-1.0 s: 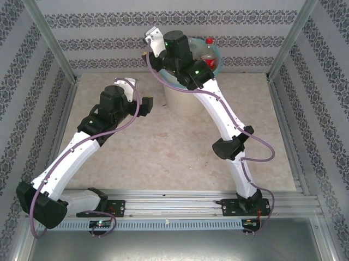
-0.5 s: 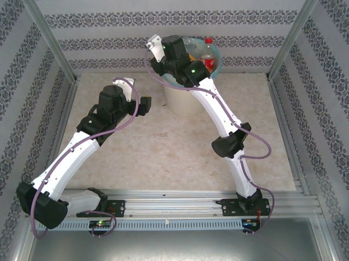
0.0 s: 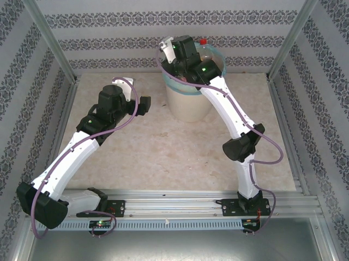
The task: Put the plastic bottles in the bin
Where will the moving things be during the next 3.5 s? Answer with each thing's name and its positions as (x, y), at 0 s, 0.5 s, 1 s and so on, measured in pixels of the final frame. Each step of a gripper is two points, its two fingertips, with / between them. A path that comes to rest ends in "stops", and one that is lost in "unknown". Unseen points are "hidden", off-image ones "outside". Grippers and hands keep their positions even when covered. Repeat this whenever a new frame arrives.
robot's left gripper: (125, 92)/(147, 97) (125, 92)/(146, 97) (124, 92)/(145, 97) (117, 91)/(138, 92) (98, 113)/(118, 111) (96, 119)/(116, 117) (101, 125)/(120, 124) (100, 124)/(119, 123)
robot's right gripper: (168, 63)/(171, 61) (170, 63)/(173, 61) (166, 60)/(177, 54) (165, 58)/(179, 51) (242, 93)/(259, 95) (238, 123)/(252, 127) (227, 124)/(243, 124) (230, 118)/(248, 120)

